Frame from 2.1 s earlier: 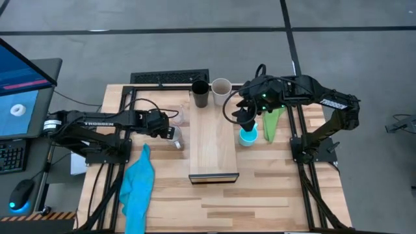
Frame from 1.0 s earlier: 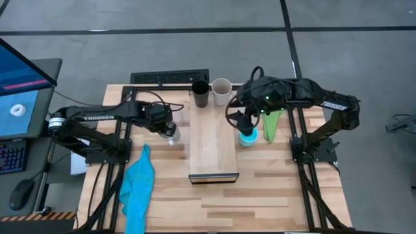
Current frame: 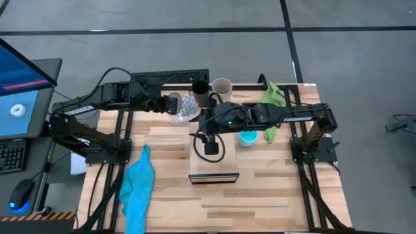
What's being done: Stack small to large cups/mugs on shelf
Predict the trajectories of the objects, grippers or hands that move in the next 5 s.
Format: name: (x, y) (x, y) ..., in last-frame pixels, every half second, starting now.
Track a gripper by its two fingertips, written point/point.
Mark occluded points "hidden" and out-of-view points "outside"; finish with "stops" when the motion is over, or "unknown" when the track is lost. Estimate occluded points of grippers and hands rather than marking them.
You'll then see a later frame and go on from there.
white and grey patterned mug: (184, 107) (187, 106) (191, 107) (193, 106) (196, 97) (201, 88) (262, 93) (361, 69) (357, 76) (276, 108) (257, 112)
robot's left gripper: (175, 102)/(175, 102) (179, 100)/(180, 100) (184, 103)/(185, 104) (186, 101)/(188, 102) (177, 92)/(182, 93) (166, 75)/(169, 77) (165, 74)/(167, 77) (163, 72)/(166, 73) (162, 71)/(166, 72) (161, 68)/(165, 70) (160, 65)/(163, 67)
robot's right gripper: (189, 134)/(189, 121) (188, 129)/(188, 116) (188, 122)/(189, 119) (189, 123)/(189, 121) (190, 117)/(190, 115) (201, 111)/(201, 109) (277, 124)/(276, 121) (391, 118)/(391, 114) (385, 115)/(385, 112) (279, 145)/(278, 143) (256, 137)/(256, 135)

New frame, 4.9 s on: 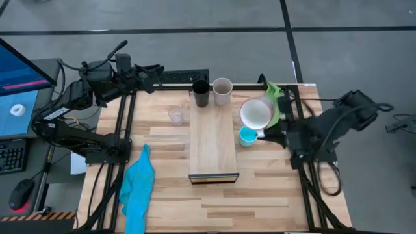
white and grey patterned mug: (257, 114) (257, 104) (256, 93) (234, 95) (210, 104) (209, 107) (207, 109) (203, 112) (200, 115) stops
robot's left gripper: (160, 65)/(163, 67) (159, 64)/(163, 66) (158, 65)/(163, 67) (159, 66)/(163, 68) (159, 69)/(163, 71) (160, 73)/(164, 75) stops
robot's right gripper: (259, 138)/(258, 136) (249, 133)/(248, 132) (249, 117)/(249, 116) (222, 113)/(222, 111) (200, 120)/(201, 118) (192, 122)/(193, 121) (194, 127)/(195, 126) (190, 124)/(191, 123) (189, 127)/(189, 125) stops

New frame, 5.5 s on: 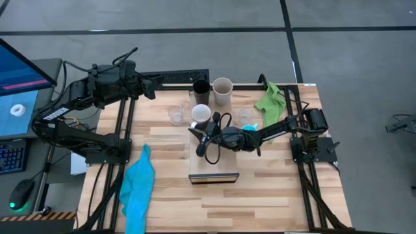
robot's right gripper: (188, 128)/(191, 124) (187, 131)/(192, 122) (187, 137)/(192, 127) (187, 138)/(193, 127) (193, 135)/(200, 123) (199, 144)/(205, 132) (235, 138)/(242, 127) (261, 148)/(265, 135) (251, 153)/(251, 140) (248, 151)/(247, 139) (249, 145)/(249, 136)

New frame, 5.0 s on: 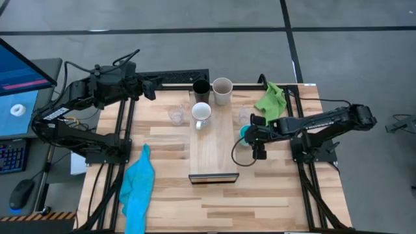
turquoise mug: (248, 135) (248, 134) (248, 133) (262, 104) (285, 94) (307, 118) (291, 128) (265, 124) (258, 114) (261, 96) (266, 76)
robot's right gripper: (249, 145)/(249, 136) (251, 143)/(251, 142) (248, 139)/(248, 139) (267, 109)/(267, 108) (300, 105)/(300, 105) (338, 131)/(338, 131) (308, 137)/(308, 137) (278, 131)/(278, 131) (265, 125)/(265, 124) (261, 113)/(261, 113) (261, 91)/(261, 91)

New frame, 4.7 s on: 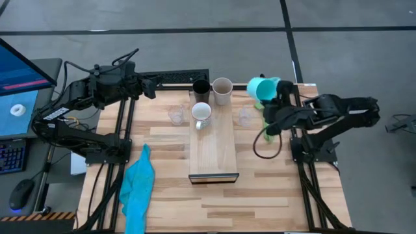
turquoise mug: (263, 89) (270, 68) (278, 59) (258, 79) (239, 112) (233, 119) (230, 118) (225, 118) (224, 119) (224, 119) (224, 122)
robot's right gripper: (261, 102)/(261, 102) (266, 80)/(266, 80) (275, 71)/(275, 71) (252, 91)/(252, 91) (238, 123)/(238, 123) (233, 125)/(233, 125) (226, 126)/(226, 126) (224, 126)/(224, 125) (223, 128)/(223, 127) (223, 130)/(223, 126) (221, 129)/(221, 124)

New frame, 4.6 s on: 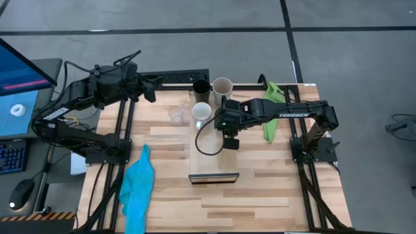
robot's left gripper: (158, 75)/(162, 78) (158, 75)/(162, 78) (158, 75)/(162, 78) (158, 76)/(163, 79) (158, 85)/(163, 89) (162, 113)/(166, 119) (170, 120)/(172, 126) (170, 118)/(172, 123) (173, 113)/(174, 119) stops
robot's right gripper: (223, 130)/(223, 126) (221, 128)/(221, 123) (220, 125)/(220, 120) (215, 124)/(216, 118) (227, 113)/(228, 102) (243, 110)/(245, 101) (244, 111)/(246, 102) (246, 113)/(247, 104) (245, 113)/(247, 104) (245, 116)/(247, 108) (245, 116)/(247, 108)

